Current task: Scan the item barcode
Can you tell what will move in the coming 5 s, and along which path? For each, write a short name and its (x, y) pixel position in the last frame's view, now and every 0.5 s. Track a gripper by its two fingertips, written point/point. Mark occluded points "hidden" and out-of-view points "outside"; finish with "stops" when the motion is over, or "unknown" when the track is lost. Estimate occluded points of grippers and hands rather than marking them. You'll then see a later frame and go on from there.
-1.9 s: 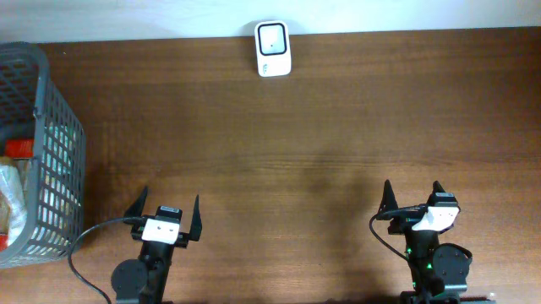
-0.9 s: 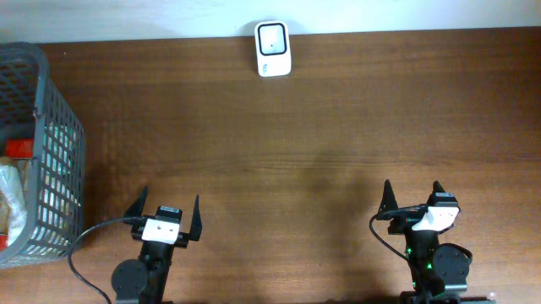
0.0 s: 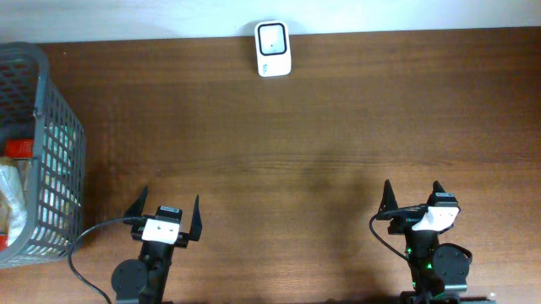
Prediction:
white tube with gold cap: (10, 199) (10, 199) (10, 199) (10, 199) (10, 199) (34, 176) (162, 89) (216, 151) (218, 155) stops
robot's left gripper: (148, 187)/(195, 195) (146, 185)/(194, 194) (113, 75)/(170, 90) outside/(4, 99) (1, 213)/(27, 195) outside (190, 116)/(191, 116) (186, 146)/(226, 151) outside (30, 218)/(68, 196) outside

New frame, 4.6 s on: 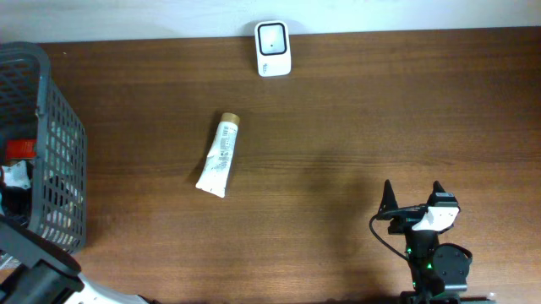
white tube with gold cap: (219, 155) (219, 155) (219, 155) (219, 155) (219, 155) (219, 155) (219, 155) (219, 155) (232, 155) stops
pale yellow snack bag: (52, 203) hidden (265, 138) (269, 152) (271, 162) stops
teal pouch: (56, 157) (56, 157) (56, 157) (56, 157) (56, 157) (56, 157) (14, 117) (176, 137) (186, 157) stops
robot's left gripper: (37, 220)/(74, 198) outside (223, 72)/(224, 72) (266, 141)/(303, 150) outside (28, 159)/(61, 143) (19, 128)/(29, 124) (171, 138)/(179, 137) (96, 61)/(148, 53) outside/(19, 106) (18, 124)/(47, 93)

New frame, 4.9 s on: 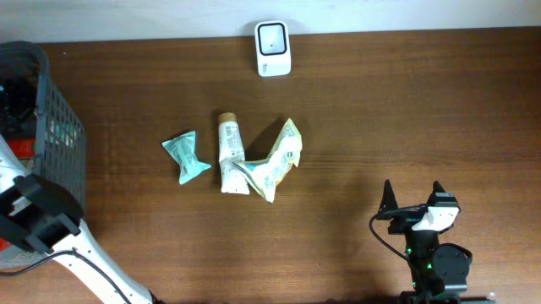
small green tissue pack: (61, 135) (66, 133) hidden hidden hidden (109, 135) (217, 140) (325, 144) (320, 148) stops
robot's left gripper: (27, 128)/(51, 102) outside/(38, 67) (63, 93)/(117, 77) outside (23, 144)/(49, 114) (67, 136)/(67, 136) (66, 87)/(66, 87) (319, 140)/(322, 141) (137, 55)/(192, 55) outside/(35, 102) outside

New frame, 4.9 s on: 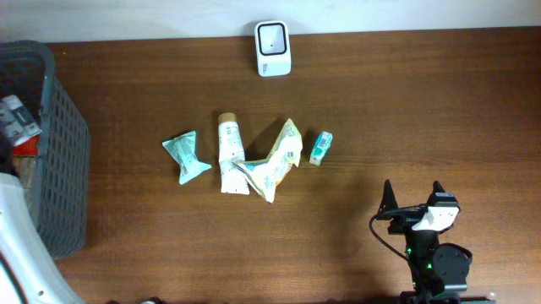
teal pouch: (186, 157) (186, 157) (186, 157) (186, 157) (186, 157) (172, 161) stops
orange-ended spaghetti packet: (17, 193) (17, 193) (17, 188) (54, 117) (164, 105) (207, 158) (211, 169) stops
robot's left gripper: outside/(13, 117) outside/(40, 164) (21, 185)/(29, 182) outside (194, 90)/(202, 91) (196, 154)/(231, 141) (4, 94)/(61, 69) outside/(54, 70) outside/(55, 71) (2, 104)/(58, 79) (2, 104)/(59, 79)
robot's right gripper: (389, 181)/(433, 182) (389, 181)/(433, 182) (389, 181)/(433, 182) (389, 181)/(433, 182) (389, 181)/(433, 182) (389, 181)/(433, 182) (389, 181)/(433, 182) (387, 181)/(431, 181) (347, 125)/(378, 119) (316, 152)/(323, 154) (307, 141)/(325, 148)

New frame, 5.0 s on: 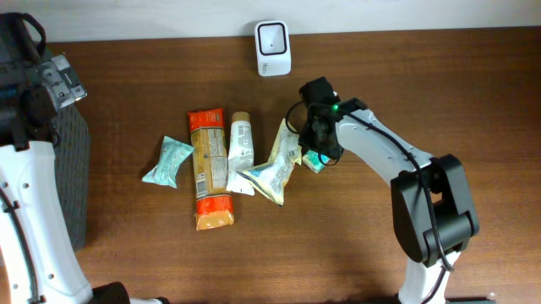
small green tissue pack: (318, 156) (318, 158) (341, 155) (334, 157) (318, 159) (311, 160) (292, 127) (284, 101) hidden hidden hidden
robot's right gripper: (307, 141)/(325, 148) (321, 158)/(337, 157) (312, 147)/(328, 144) (335, 154)/(336, 154) (307, 161)/(308, 161) (312, 165)/(325, 166) (303, 132)/(303, 132) (284, 97)/(284, 98) (310, 33)/(310, 33) (283, 38)/(283, 38) (300, 32)/(301, 32)

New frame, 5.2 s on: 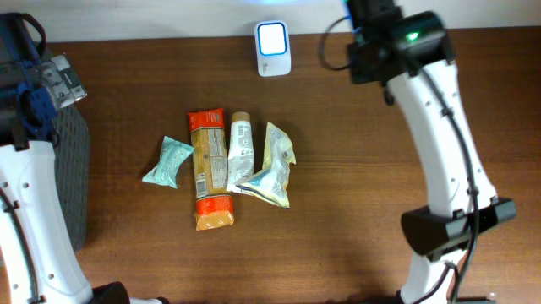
pale yellow snack bag: (270, 168) (270, 168) (293, 160) (331, 148) (340, 127) (342, 104) (313, 65) (291, 33) (280, 19) (272, 10) hidden
robot's right gripper: (382, 66)/(383, 66) (371, 132)/(400, 142) (233, 193)/(254, 183) (337, 112)/(375, 115) (337, 139)/(348, 143) (354, 96)/(354, 96) (329, 35)/(329, 34) (287, 7)/(288, 6) (273, 19)/(273, 19) (269, 10)/(269, 10) outside

